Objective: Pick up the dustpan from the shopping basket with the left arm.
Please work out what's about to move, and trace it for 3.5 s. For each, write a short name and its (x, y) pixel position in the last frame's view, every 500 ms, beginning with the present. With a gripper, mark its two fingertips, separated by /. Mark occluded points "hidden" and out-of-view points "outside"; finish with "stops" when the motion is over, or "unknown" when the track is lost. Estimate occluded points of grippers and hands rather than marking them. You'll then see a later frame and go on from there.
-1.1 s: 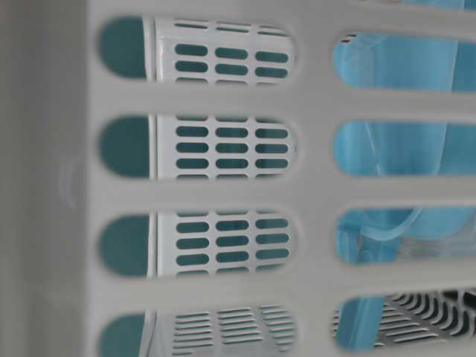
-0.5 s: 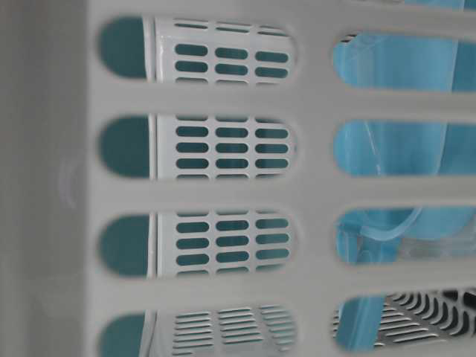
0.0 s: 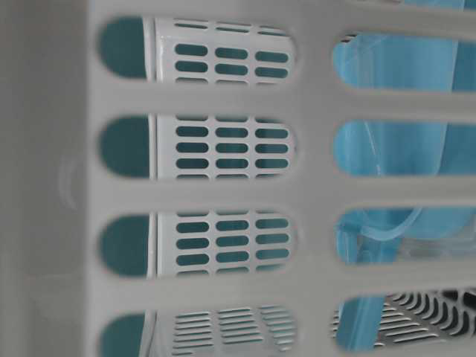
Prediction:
blue plastic dustpan: (402, 147) (402, 147) (402, 147) (402, 147) (389, 139) (87, 151) hidden hidden
black robot gripper: outside outside outside (425, 299)/(388, 266) (376, 290)/(358, 265) (143, 273)/(125, 271) outside outside

